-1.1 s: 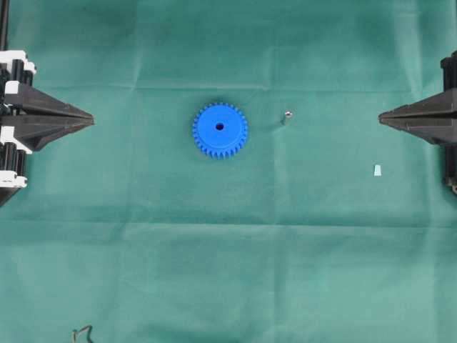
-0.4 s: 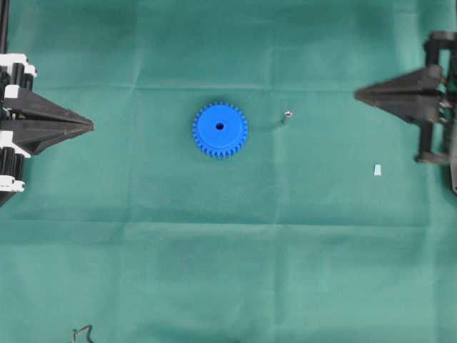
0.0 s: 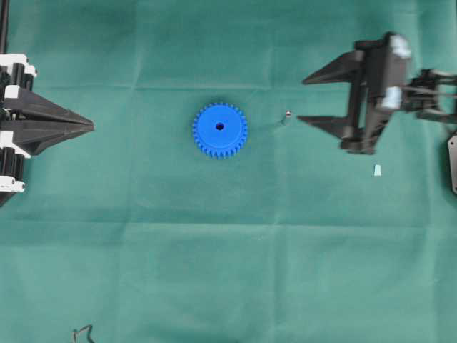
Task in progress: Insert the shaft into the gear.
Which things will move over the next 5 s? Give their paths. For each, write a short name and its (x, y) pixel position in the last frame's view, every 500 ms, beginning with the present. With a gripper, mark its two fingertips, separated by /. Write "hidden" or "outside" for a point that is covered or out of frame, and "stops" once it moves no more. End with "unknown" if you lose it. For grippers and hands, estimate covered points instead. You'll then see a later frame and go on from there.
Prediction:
small metal shaft: (287, 117) (287, 117) (286, 116) (284, 109) (280, 103) (263, 101) (221, 114) (218, 118) (221, 124) stops
robot's right gripper: (291, 121)/(300, 77) (275, 126)/(284, 92) (279, 119)/(282, 108) (280, 120)/(281, 112) (282, 104)/(283, 96) (263, 102)/(265, 93) (215, 116)/(216, 107) (212, 119)/(213, 111) (214, 126)/(215, 118) (214, 126)/(216, 118) (212, 142)/(220, 98)

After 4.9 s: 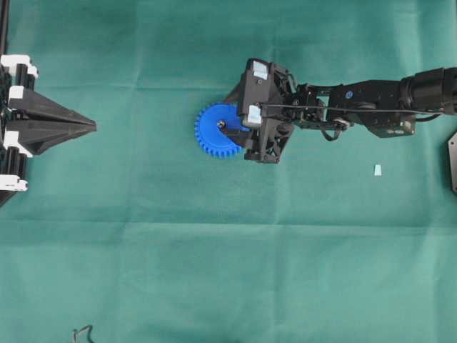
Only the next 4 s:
robot's right gripper: (213, 140)/(220, 99) (212, 142)/(220, 99) (218, 124)/(226, 74) (242, 123)/(250, 72) (324, 121)/(330, 65) (354, 128)/(359, 72) stops

